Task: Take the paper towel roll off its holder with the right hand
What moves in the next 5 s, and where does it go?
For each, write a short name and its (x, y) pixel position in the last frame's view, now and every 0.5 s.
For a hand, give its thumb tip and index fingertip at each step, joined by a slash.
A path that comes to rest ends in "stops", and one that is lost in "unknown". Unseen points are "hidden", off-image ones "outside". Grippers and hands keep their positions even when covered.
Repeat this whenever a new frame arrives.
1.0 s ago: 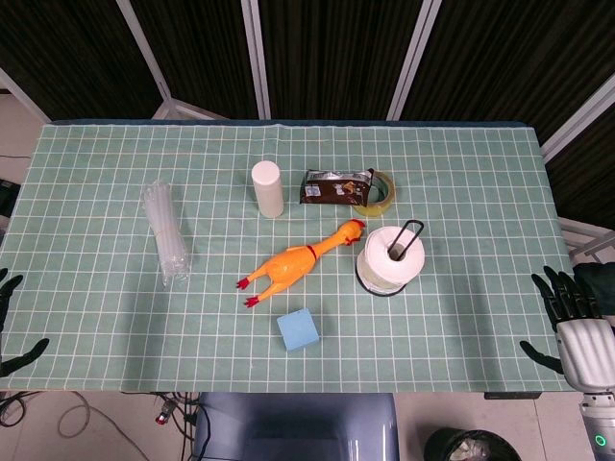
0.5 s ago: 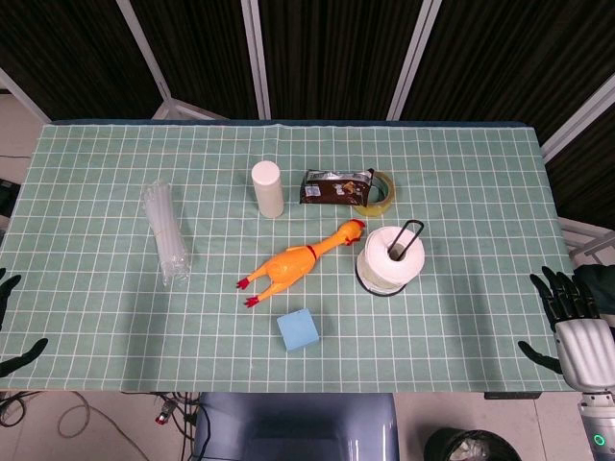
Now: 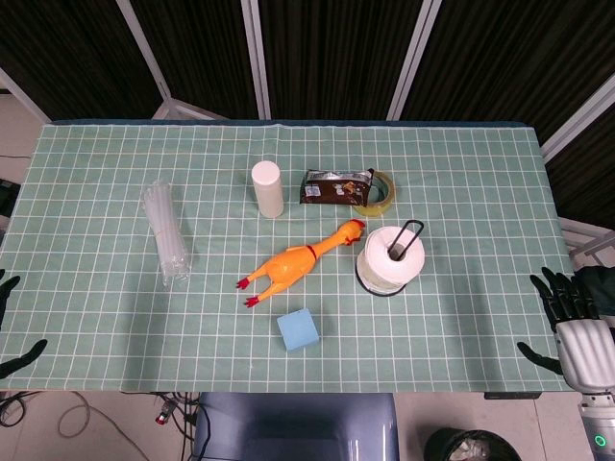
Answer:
white paper towel roll: (390, 259) (390, 259) (390, 259) (390, 259) (390, 259) (390, 259) (386, 258) (388, 256) (390, 244) (417, 198) (468, 143)
black wire towel holder: (387, 261) (387, 261) (387, 261) (387, 261) (387, 261) (387, 261) (384, 260) (384, 260) (380, 258) (388, 246) (389, 246)
left robot hand: (45, 341)/(19, 278) (46, 340)/(19, 278) (49, 340)/(23, 278) (50, 340)/(25, 278) (51, 340)/(27, 278) (52, 340)/(28, 278) (52, 340)/(29, 278) (51, 340)/(29, 278) (51, 341)/(29, 278) (51, 341)/(28, 279) (55, 342)/(34, 279)
right robot hand: (518, 344)/(530, 277) (478, 350)/(501, 279) (437, 320)/(471, 263) (412, 308)/(448, 255) (398, 295)/(433, 246) (385, 286)/(421, 238) (376, 281)/(413, 234) (376, 278)/(415, 236) (379, 268)/(420, 224) (405, 228)/(452, 173) (451, 182)/(504, 101)

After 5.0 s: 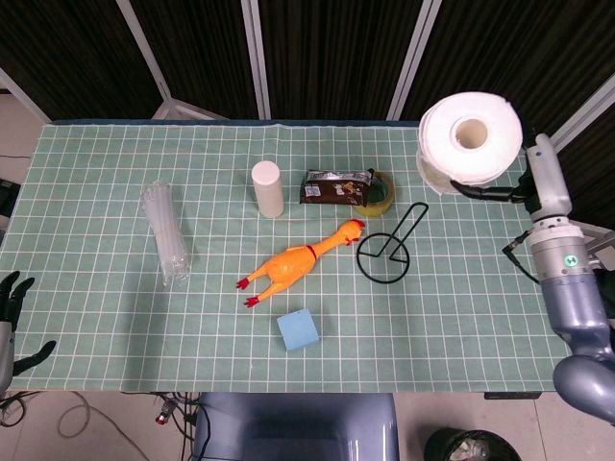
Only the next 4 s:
white paper towel roll: (468, 143) (521, 159) (507, 240) (471, 290) (431, 299) (426, 306) (427, 314) (433, 315) (433, 315)
right robot hand: (451, 182)/(504, 101) (502, 198)/(560, 120) (497, 272)/(543, 213) (464, 319)/(503, 263) (425, 327)/(456, 273) (420, 334)/(446, 278) (434, 336)/(453, 271) (480, 319)/(502, 250) (491, 328)/(507, 255)

